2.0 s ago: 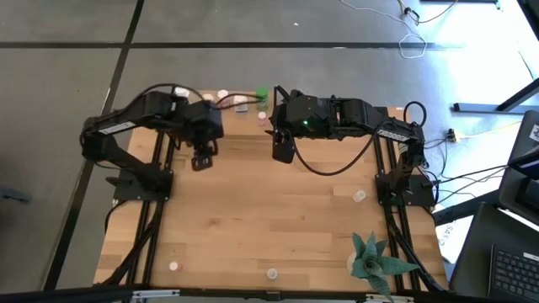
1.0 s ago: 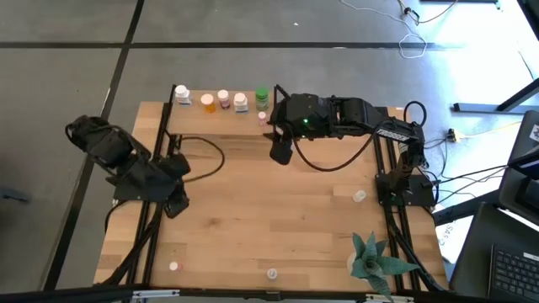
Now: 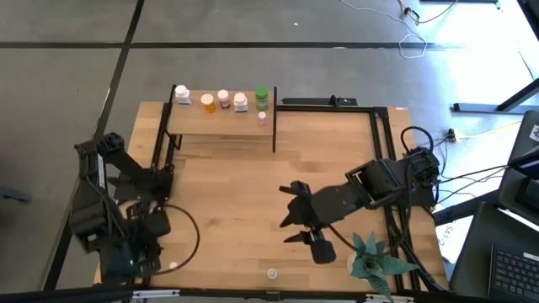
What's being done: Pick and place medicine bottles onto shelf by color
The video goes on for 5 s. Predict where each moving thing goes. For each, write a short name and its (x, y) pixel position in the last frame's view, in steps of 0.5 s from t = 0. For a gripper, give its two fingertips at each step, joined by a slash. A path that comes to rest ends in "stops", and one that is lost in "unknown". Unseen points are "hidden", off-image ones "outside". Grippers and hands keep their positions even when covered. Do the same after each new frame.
robot's left gripper: (160, 236)/(162, 250) (160, 242)/(163, 257) (161, 242)/(165, 256) (161, 242)/(165, 256) (161, 242)/(165, 256) (161, 242)/(165, 256) (161, 241)/(165, 256) (163, 241)/(166, 255) (169, 245)/(170, 260) stops
robot's right gripper: (285, 242)/(281, 228) (292, 246)/(290, 232) (288, 252)/(284, 239) (284, 258)/(279, 247) (281, 265)/(271, 249) (275, 279)/(262, 267) (276, 279)/(263, 269) (277, 281)/(265, 271) (275, 279)/(263, 270) (272, 277)/(265, 271) (268, 275)/(262, 267)

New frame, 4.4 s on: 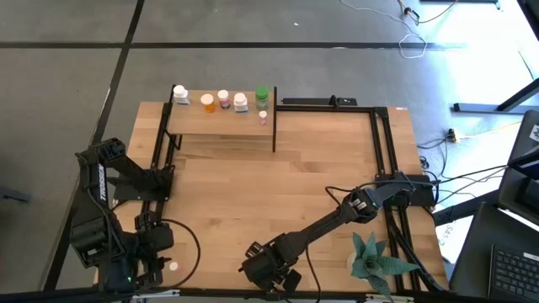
clear bottle with white cap: hidden hidden hidden hidden (247, 175) hidden hidden hidden hidden hidden (265, 128)
robot's left gripper: (169, 245)/(170, 261) (169, 245)/(170, 261) (169, 245)/(170, 261) (172, 243)/(172, 258) (197, 212)/(202, 226) (211, 190)/(218, 202) (211, 174)/(218, 187) (207, 171)/(214, 184) stops
robot's right gripper: (273, 277)/(265, 271) (268, 276)/(262, 269) (261, 273)/(257, 264) (242, 237)/(244, 227) (241, 180)/(244, 171) (247, 134)/(251, 127) (245, 128)/(249, 121) (243, 126)/(247, 119) (245, 126)/(250, 119) stops

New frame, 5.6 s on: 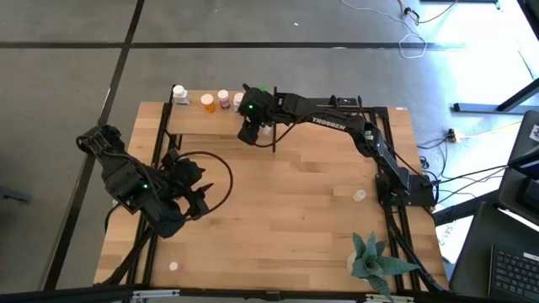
clear bottle with white cap: (266, 128) hidden hidden hidden (283, 189) (285, 190) (286, 190) (286, 190) (284, 190) (282, 189) hidden
robot's right gripper: (243, 125)/(248, 116) (258, 135)/(262, 126) (268, 147)/(270, 137) (270, 179)/(267, 168) (281, 193)/(283, 183) (279, 193)/(287, 187) stops

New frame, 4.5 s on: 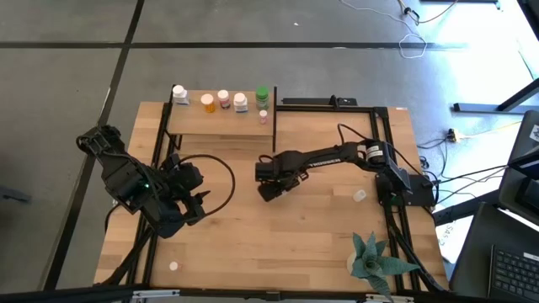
clear bottle with white cap: (282, 189) hidden hidden hidden hidden (218, 183) stops
robot's right gripper: (278, 193)/(287, 188) (281, 195)/(287, 191) (273, 194)/(277, 188) (251, 197)/(253, 189) (228, 193)/(228, 182) (220, 188)/(220, 177) (217, 188)/(217, 177) stops

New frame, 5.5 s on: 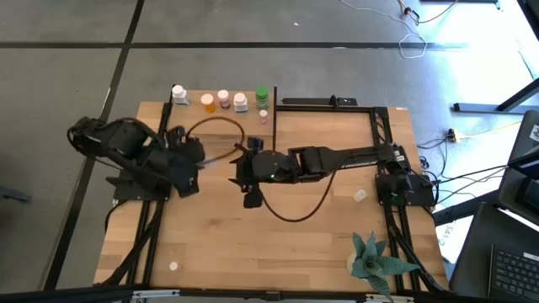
clear bottle with white cap: (208, 162) (208, 139) hidden hidden hidden hidden hidden hidden hidden hidden hidden
robot's left gripper: (203, 161)/(204, 168) (204, 135)/(205, 143) (195, 124)/(198, 130) (180, 119)/(185, 123) (183, 119)/(188, 122) (181, 117)/(187, 121) (181, 117)/(187, 121) (182, 118)/(187, 121) (179, 117)/(184, 121) (175, 115)/(185, 120) (171, 112)/(182, 118)
robot's right gripper: (228, 179)/(230, 163) (242, 174)/(244, 158) (244, 172)/(246, 156) (244, 170)/(247, 154) (246, 158)/(252, 143) (248, 150)/(256, 137) (246, 159)/(252, 145) (245, 167)/(250, 152) stops

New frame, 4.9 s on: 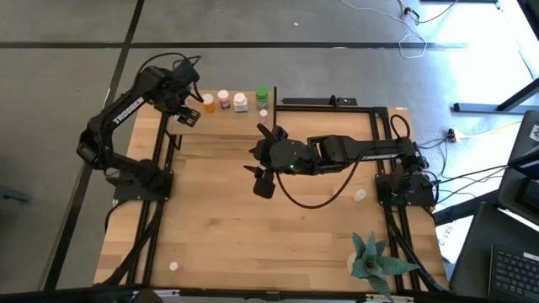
robot's left gripper: (172, 112)/(183, 119) (169, 111)/(180, 118) (180, 130)/(186, 140) (191, 168)/(188, 181) (176, 206)/(179, 219) (166, 235)/(172, 248) (168, 259)/(175, 271) (164, 262)/(171, 275) (166, 263)/(173, 275) (171, 261)/(178, 273) (171, 259)/(178, 271)
robot's right gripper: (245, 167)/(250, 152) (245, 167)/(250, 152) (245, 167)/(250, 152) (245, 167)/(250, 152) (245, 167)/(250, 152) (247, 192)/(245, 176) (249, 199)/(245, 183) stops

